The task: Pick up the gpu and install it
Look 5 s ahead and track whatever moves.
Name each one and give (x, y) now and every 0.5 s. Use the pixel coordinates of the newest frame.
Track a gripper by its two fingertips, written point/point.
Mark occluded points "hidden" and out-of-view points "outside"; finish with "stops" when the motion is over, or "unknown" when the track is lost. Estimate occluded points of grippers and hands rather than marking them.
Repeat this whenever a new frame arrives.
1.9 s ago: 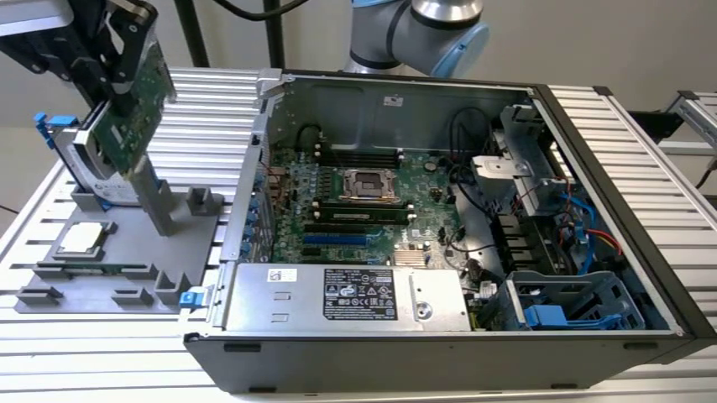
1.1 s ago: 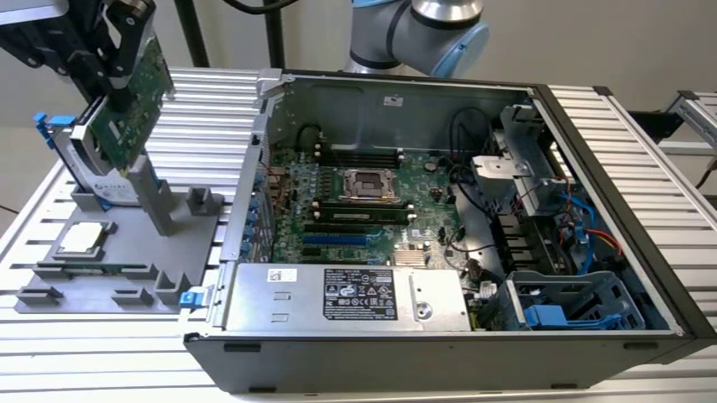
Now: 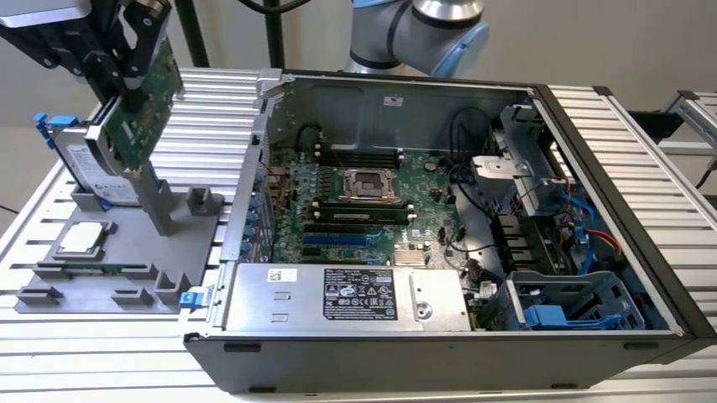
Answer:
green graphics card: (136, 112) (145, 112) (155, 112) (166, 112) (176, 112) (185, 113) (194, 113) (202, 113) (210, 114) (218, 114) (226, 114)
gripper: (131, 107)/(131, 107) (140, 107)/(140, 107) (150, 107)/(150, 107) (160, 107)/(160, 107) (171, 108)/(171, 108) (181, 108)/(181, 108) (190, 108)/(190, 108) (198, 109)/(198, 109) (206, 109)/(206, 109) (216, 109)/(216, 109) (227, 109)/(227, 109)

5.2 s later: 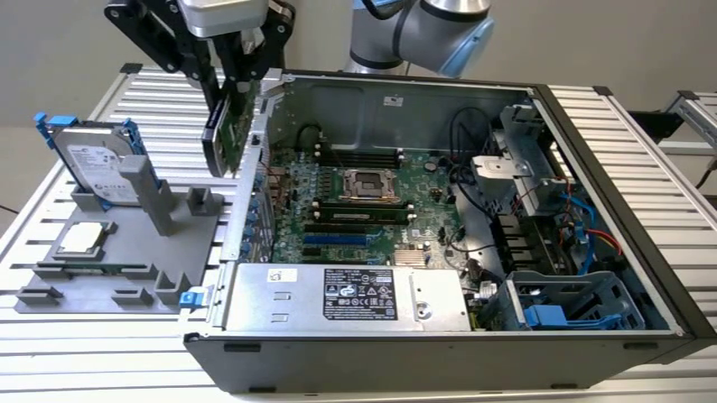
green graphics card: (230, 114) (236, 115) (242, 115) (248, 115) (253, 115) (258, 115) (263, 115) (265, 116) (268, 116) stops
gripper: (230, 109)/(230, 109) (239, 110)/(239, 110) (247, 110)/(247, 110) (253, 110)/(253, 110) (260, 110)/(260, 110) (265, 110)/(265, 110) (270, 111)/(270, 111) (275, 111)/(275, 111) stops

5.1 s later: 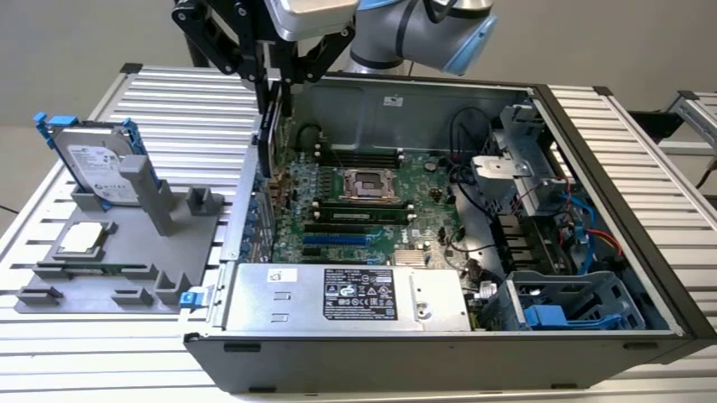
green graphics card: (272, 116) (273, 116) (274, 116) (276, 116) (278, 116) (282, 116) (289, 116) (298, 116) (306, 117) (314, 117) (322, 118)
gripper: (279, 111)/(279, 111) (280, 111)/(280, 111) (282, 111)/(282, 111) (283, 111)/(283, 111) (285, 111)/(285, 111) (289, 111)/(289, 111) (296, 111)/(296, 111) (305, 112)/(305, 112) (314, 112)/(314, 112) (321, 112)/(321, 112) (328, 112)/(328, 112)

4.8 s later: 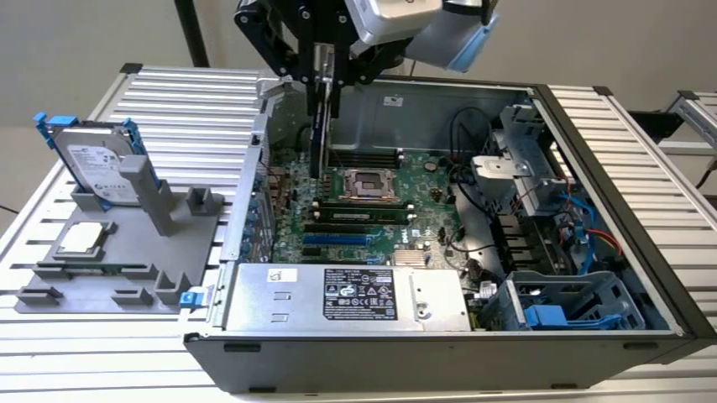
green graphics card: (319, 118) (326, 118) (333, 118) (341, 118) (348, 118) (355, 119) (362, 119) (370, 119) (378, 119) (387, 120) (396, 120)
gripper: (325, 112)/(325, 112) (332, 112)/(332, 112) (338, 112)/(338, 112) (344, 113)/(344, 113) (351, 113)/(351, 113) (358, 113)/(358, 113) (364, 113)/(364, 113) (372, 113)/(372, 113) (379, 114)/(379, 114) (388, 114)/(388, 114) (397, 114)/(397, 114)

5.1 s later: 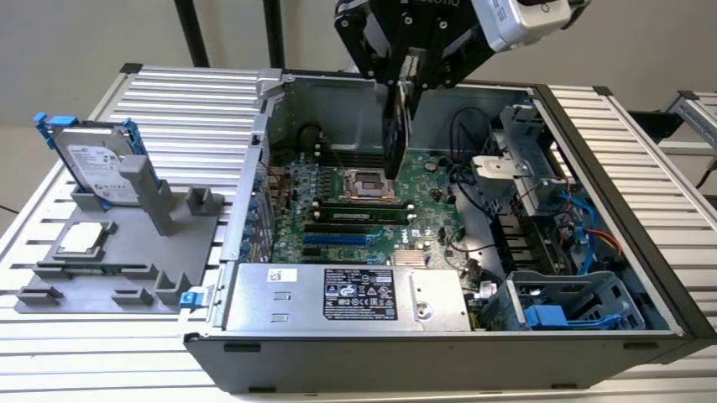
gripper: (399, 114)/(399, 114) (408, 114)/(408, 114) stops

